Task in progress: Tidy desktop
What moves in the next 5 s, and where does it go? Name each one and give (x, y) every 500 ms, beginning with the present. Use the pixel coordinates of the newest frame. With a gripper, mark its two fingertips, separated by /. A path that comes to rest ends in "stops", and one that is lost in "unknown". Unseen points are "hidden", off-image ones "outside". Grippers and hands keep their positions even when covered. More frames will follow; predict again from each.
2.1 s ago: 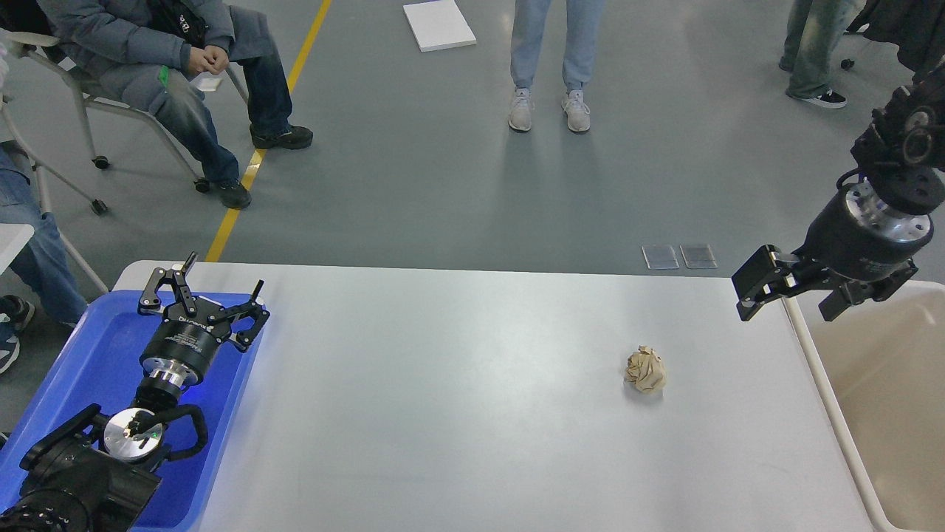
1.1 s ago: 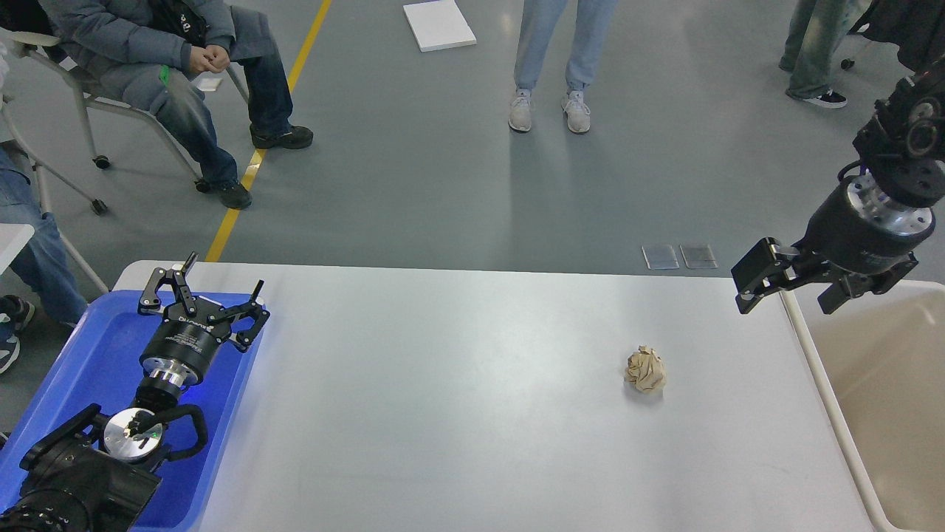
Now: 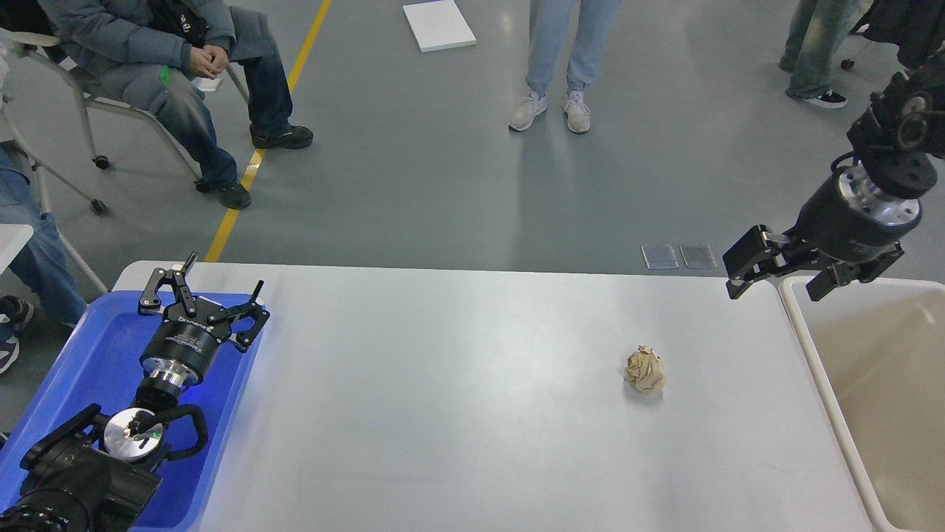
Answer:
crumpled brown paper ball: (645, 369) (645, 369) (645, 369) (645, 369) (645, 369) (645, 369) (645, 370) (642, 371) (639, 372) (643, 362) (694, 307)
robot's right gripper: (723, 289)/(795, 292) (688, 262)/(754, 265) (628, 287)/(686, 289) (614, 319)/(668, 323) (611, 345)/(663, 349) (608, 364)/(659, 370) (606, 362)/(653, 368) (616, 372)/(646, 373) (630, 375)/(630, 375) (629, 363)/(629, 363) (685, 308)/(685, 308)

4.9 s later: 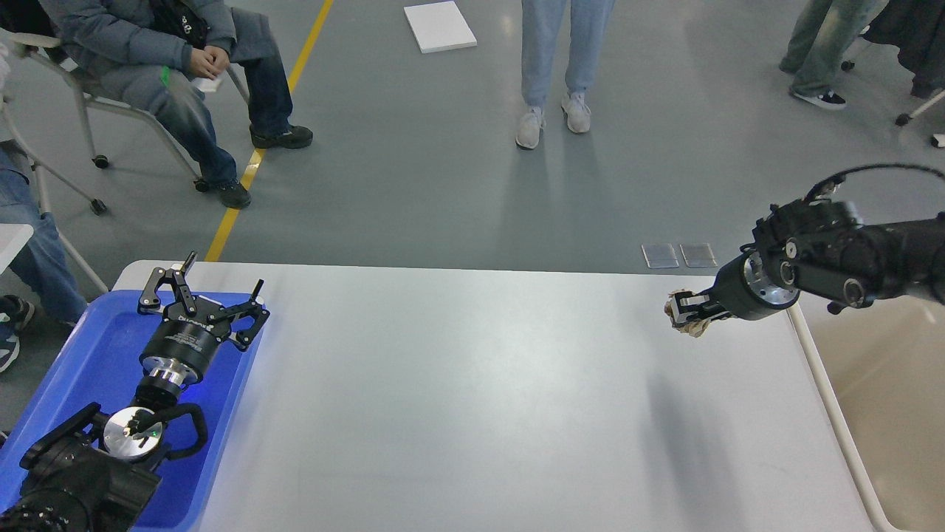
crumpled brown paper ball: (687, 313) (749, 258) (769, 211) (860, 237) (926, 262) hidden hidden (933, 384) (919, 389) hidden hidden
robot's right gripper: (677, 316)/(677, 316) (733, 262)/(733, 262) (751, 218)/(751, 218) (800, 232)/(800, 232) (940, 278)/(940, 278) outside outside (927, 383)/(927, 383) (884, 384)/outside (885, 345)/outside (874, 246)/(942, 266)

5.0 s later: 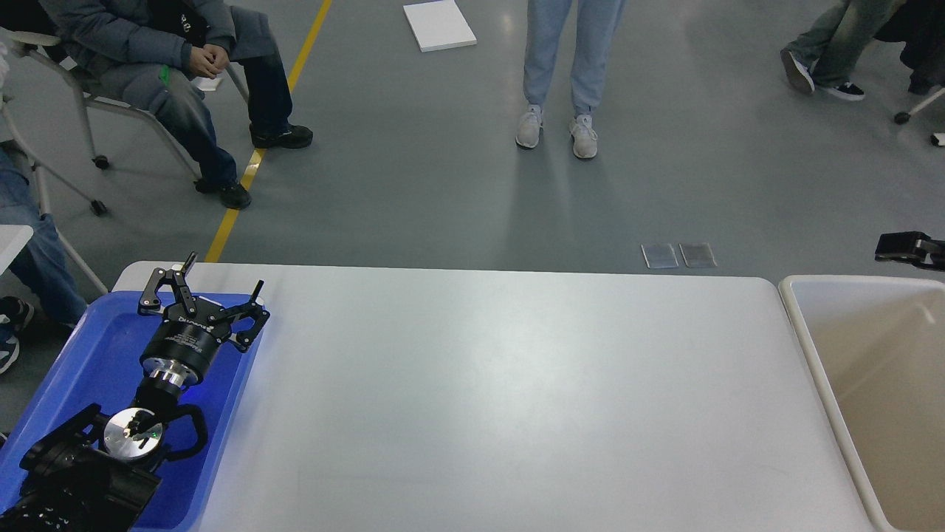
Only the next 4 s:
robot's right gripper: (874, 239)/(942, 259) (830, 95)/(877, 130) outside/(764, 42) (777, 14)/(732, 79) (795, 80)/(729, 124) (778, 183)/(716, 213) (765, 206)/(707, 237) stops

